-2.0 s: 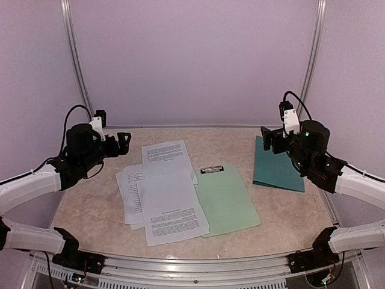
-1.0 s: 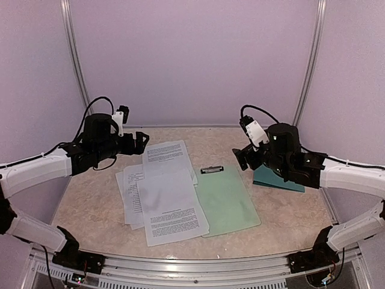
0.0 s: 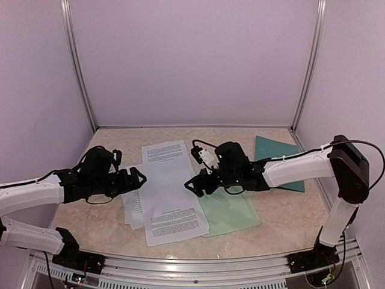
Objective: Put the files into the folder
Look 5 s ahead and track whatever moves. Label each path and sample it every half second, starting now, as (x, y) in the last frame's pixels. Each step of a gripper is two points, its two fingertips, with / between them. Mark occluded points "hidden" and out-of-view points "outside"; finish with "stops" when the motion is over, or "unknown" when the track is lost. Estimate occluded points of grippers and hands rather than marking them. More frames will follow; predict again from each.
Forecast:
robot's left gripper: (128, 186)/(146, 178) (131, 199)/(146, 191) (140, 203)/(152, 195) (143, 204)/(154, 196) (144, 205)/(156, 197) (143, 204)/(155, 197) (143, 204)/(155, 197) (143, 204)/(155, 197) (139, 204)/(152, 197) (134, 194)/(149, 187) (131, 197)/(146, 190)
robot's right gripper: (186, 184)/(201, 173) (187, 187)/(200, 183) (191, 192)/(200, 191) (188, 194)/(195, 194) (188, 193)/(195, 194) (191, 190)/(199, 190) (186, 192)/(192, 192) (186, 193)/(189, 194) (194, 191)/(194, 191) (196, 184)/(196, 184) (191, 186)/(191, 186)

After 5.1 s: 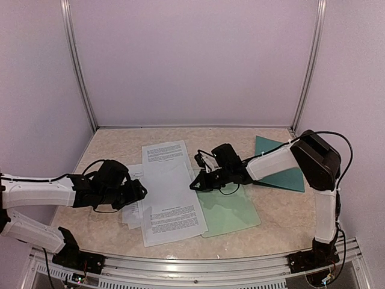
white sheet with printed paragraphs: (171, 199) (170, 201) (170, 202) (170, 203) (169, 205) (167, 206) (167, 206) (171, 200) (179, 197) (192, 200) (200, 207)
robot's left gripper: (131, 198)/(146, 191) (130, 202)/(146, 194) (133, 201)/(147, 193) (140, 200)/(151, 192) (141, 200)/(152, 193) (142, 201)/(152, 194) (136, 202)/(150, 194) (130, 196)/(145, 188) (142, 189)/(158, 193) (160, 158)/(172, 178) (171, 161)/(174, 180)
robot's right gripper: (191, 187)/(191, 187) (189, 189)/(195, 189) (189, 188)/(197, 187) (186, 189)/(193, 189) (186, 190)/(191, 190) (186, 193)/(188, 194) (189, 193)/(189, 193) (193, 186)/(193, 186) (198, 178)/(198, 178) (209, 179)/(209, 179) (214, 189)/(214, 189)

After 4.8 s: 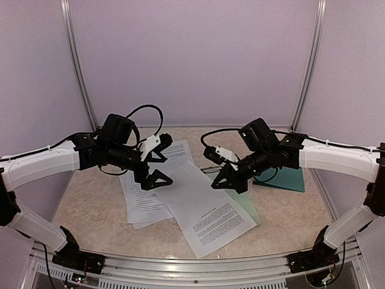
white sheet with printed paragraphs: (198, 205) (203, 210) (205, 208) (193, 188) (185, 181) (182, 181) (182, 181) (181, 181) (181, 179) (186, 175) (192, 176)
robot's left gripper: (165, 160)/(172, 182) (184, 171)/(183, 184) (187, 187)/(187, 188) (174, 171)/(174, 171) (164, 170)/(164, 170) (162, 172)/(162, 172) (162, 173)/(162, 173) (161, 175)/(161, 175) (160, 174)/(160, 174) (151, 168)/(162, 177) (164, 149)/(177, 169)
robot's right gripper: (213, 186)/(213, 186) (216, 189)/(216, 189) (216, 185)/(216, 185) (224, 161)/(235, 150) (226, 175)/(239, 169) (218, 185)/(227, 180) (214, 191)/(216, 186) (211, 186)/(213, 182) (213, 184)/(213, 184) (222, 172)/(222, 172) (226, 174)/(226, 174)

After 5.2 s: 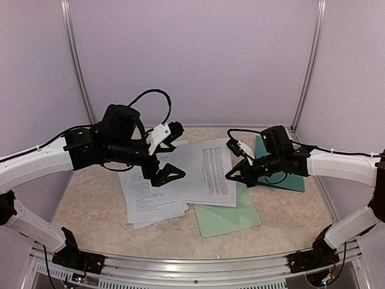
white sheet with printed paragraphs: (193, 173) (196, 176) (196, 182) (195, 179) (193, 177) (190, 173) (182, 166) (181, 166) (195, 182) (195, 190) (193, 198)
robot's left gripper: (174, 150)/(184, 175) (185, 146)/(187, 176) (187, 145)/(184, 172) (196, 166)/(193, 176) (194, 177)/(194, 177) (189, 168)/(189, 172) (188, 161)/(188, 161) (179, 148)/(179, 148) (184, 164)/(184, 164) (173, 198)/(175, 197) (173, 197)/(177, 195)
robot's right gripper: (226, 177)/(226, 177) (228, 179)/(228, 179) (229, 183)/(229, 183) (230, 180)/(230, 180) (230, 174)/(230, 174) (229, 175)/(229, 175) (229, 168)/(235, 158) (231, 156)/(246, 149) (233, 158)/(249, 156) (221, 184)/(238, 182) (213, 198)/(229, 197)

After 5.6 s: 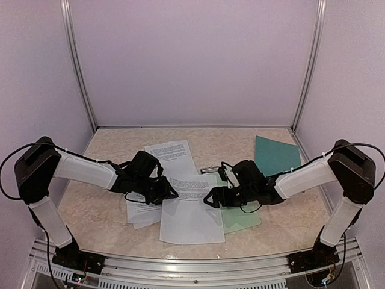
white sheet with printed paragraphs: (191, 207) (190, 208) (188, 209) (187, 209) (188, 209) (189, 208) (184, 205) (173, 202) (171, 204) (170, 204) (168, 203)
light green clipboard: (223, 199) (223, 199) (223, 199) (223, 199) (223, 199) (223, 199) (223, 199) (223, 199) (223, 199) (216, 200) (204, 201)
robot's left gripper: (172, 199)/(177, 196) (172, 200)/(179, 196) (172, 202)/(180, 198) (172, 202)/(181, 197) (171, 202)/(178, 199) (175, 199)/(176, 199) (176, 190)/(176, 190) (168, 187)/(168, 187) (167, 189)/(167, 189) (168, 189)/(168, 189) (164, 188)/(164, 188)
robot's right gripper: (204, 201)/(219, 201) (202, 201)/(216, 201) (200, 202)/(214, 203) (200, 202)/(214, 203) (201, 202)/(215, 202) (202, 203)/(216, 202) (203, 179)/(223, 173) (208, 173)/(220, 157) (216, 175)/(221, 161) (212, 173)/(214, 166) (217, 172)/(218, 169)

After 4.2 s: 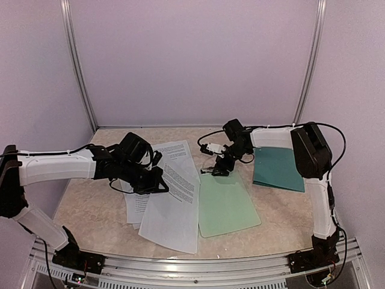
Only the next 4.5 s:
light green clipboard: (223, 199) (209, 200) (206, 204) (208, 207) stops
robot's left gripper: (168, 190)/(168, 190) (167, 190)/(167, 190) (166, 182)/(166, 182) (170, 184)/(170, 184) (172, 183)/(172, 183) (172, 184)/(172, 184) (174, 185)/(174, 185) (174, 185)/(174, 185) (174, 185)/(174, 185) (179, 188)/(179, 188)
robot's right gripper: (213, 175)/(217, 162) (213, 172)/(214, 167) (223, 179)/(225, 177) (224, 178)/(229, 173) (222, 181)/(229, 172) (222, 182)/(225, 177) (221, 182)/(226, 176) (223, 181)/(227, 176) (225, 180)/(227, 177) (226, 180)/(227, 177)

